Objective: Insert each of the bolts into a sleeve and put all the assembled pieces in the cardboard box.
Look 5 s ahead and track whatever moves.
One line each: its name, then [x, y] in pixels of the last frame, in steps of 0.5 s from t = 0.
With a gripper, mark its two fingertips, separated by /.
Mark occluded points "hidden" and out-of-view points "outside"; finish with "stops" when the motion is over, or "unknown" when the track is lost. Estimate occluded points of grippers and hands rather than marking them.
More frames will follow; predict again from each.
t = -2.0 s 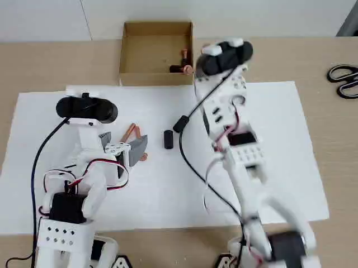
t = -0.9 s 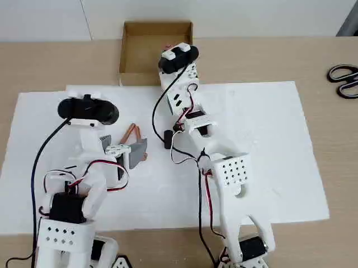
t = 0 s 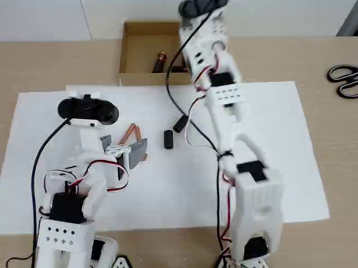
left gripper: [111, 135]/[147, 138] [63, 138]/[101, 130] [51, 151]/[88, 141] [39, 164]/[76, 152] [39, 170]/[76, 158] stops
right gripper: [185, 30]/[204, 23] [223, 79]/[245, 75] [227, 103]/[248, 100] [231, 127]/[252, 124] [206, 132]/[224, 128] [173, 135]/[188, 129] [165, 138]/[180, 132] [164, 137]/[178, 132] [159, 137]/[174, 131] [156, 142]/[172, 136] [157, 143]/[169, 138]

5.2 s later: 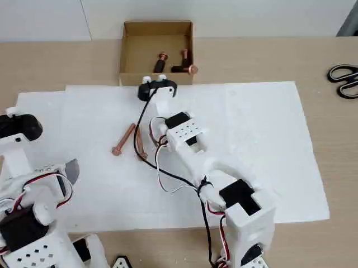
black sleeve: hidden hidden [206, 141] [207, 143] [207, 143] [209, 143] [216, 140] [226, 140] [234, 141] stops
left gripper: [39, 170]/[76, 159] [39, 170]/[76, 159] [39, 170]/[76, 159] [39, 170]/[76, 159] [39, 170]/[76, 159] [39, 170]/[76, 159] [60, 150]/[94, 147] [85, 142]/[112, 143] [107, 140]/[128, 142] [117, 139]/[131, 142] [120, 135]/[130, 138]
right gripper: [158, 142]/[168, 138] [174, 133]/[184, 130] [197, 140]/[207, 138] [202, 144]/[212, 141] [202, 144]/[212, 142] [203, 144]/[214, 142] [210, 141]/[221, 139] [220, 141]/[231, 139] [228, 142]/[239, 140] stops

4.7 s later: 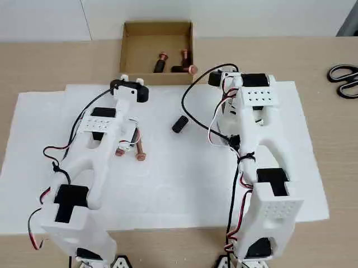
copper bolt: [126, 140] [121, 129] [113, 109] [106, 98] [118, 131] [119, 131] [116, 134] stops
left gripper: [121, 139]/[133, 142] [118, 127]/[127, 132] [109, 107]/[118, 114] [101, 96]/[107, 106] [116, 127]/[115, 137] [116, 126]/[117, 136] [113, 129]/[115, 139] [107, 119]/[113, 130] [96, 101]/[110, 110] [85, 93]/[104, 87] [92, 118]/[107, 104]

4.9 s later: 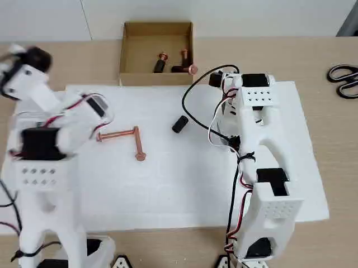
black sleeve: [234, 142] [234, 143] [234, 143] [232, 143] [232, 143] [232, 143] [232, 143] [232, 143] [234, 131] [236, 108] [221, 113]
copper bolt: [115, 135] [115, 135] [115, 135] [115, 135] [115, 135] [114, 135] [109, 138] [99, 131] [99, 122] [112, 113] [116, 113]
left gripper: [88, 114]/[103, 101] [105, 132]/[121, 115] [101, 136]/[116, 118] [99, 142]/[113, 119] [100, 143]/[112, 123] [101, 144]/[110, 127] [98, 140]/[103, 130] [90, 128]/[97, 121] [89, 116]/[98, 110] [102, 100]/[113, 97] [107, 99]/[117, 95]
right gripper: [228, 143]/[239, 141] [228, 144]/[239, 142] [228, 144]/[239, 142] [226, 145]/[238, 143] [225, 145]/[237, 143] [225, 145]/[237, 143] [225, 145]/[237, 143] [225, 145]/[237, 143] [228, 131]/[240, 130] [229, 110]/[243, 107] [214, 115]/[227, 110]

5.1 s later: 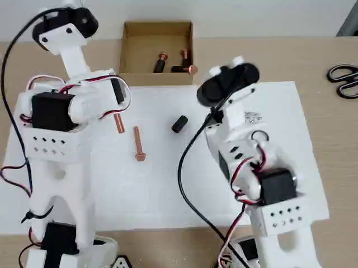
black sleeve: [217, 115] hidden [189, 151] [189, 152] [189, 152] [190, 152] [191, 153] [192, 154] [190, 154] stops
copper bolt: [116, 113] [127, 108] [138, 95] [151, 103] [165, 110] [179, 119] [180, 122] [184, 129] [184, 136] [185, 142] [185, 149]
left gripper: [107, 99]/[117, 95] [118, 94]/[129, 91] [126, 77]/[140, 74] [142, 88]/[155, 87] [158, 100]/[170, 100] [173, 110]/[186, 110] [175, 112]/[187, 113] [178, 121]/[191, 121] [178, 129]/[191, 131] [178, 138]/[191, 141] [163, 133]/[186, 135]
right gripper: [210, 118]/[223, 112] [193, 143]/[205, 136] [181, 153]/[195, 147] [181, 153]/[195, 147] [181, 153]/[195, 147] [183, 155]/[196, 148] [184, 155]/[197, 149] [185, 156]/[198, 149] [183, 156]/[197, 149] stops

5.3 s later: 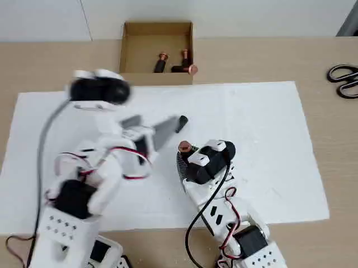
black sleeve: [187, 155] [200, 154] hidden hidden hidden hidden hidden hidden hidden hidden hidden
copper bolt: [186, 152] [199, 151] hidden hidden hidden hidden hidden hidden hidden hidden hidden
left gripper: [140, 117]/[177, 117] [69, 143]/[107, 138] [70, 150]/[108, 146] [71, 153]/[108, 149] stops
right gripper: [180, 155]/[195, 149] [192, 156]/[206, 150] [181, 96]/[194, 90] [173, 60]/[184, 55] [168, 60]/[179, 56] [167, 62]/[180, 57] [170, 57]/[188, 50] [171, 57]/[193, 48] [164, 64]/[188, 54] [162, 60]/[187, 50] [159, 49]/[186, 38]

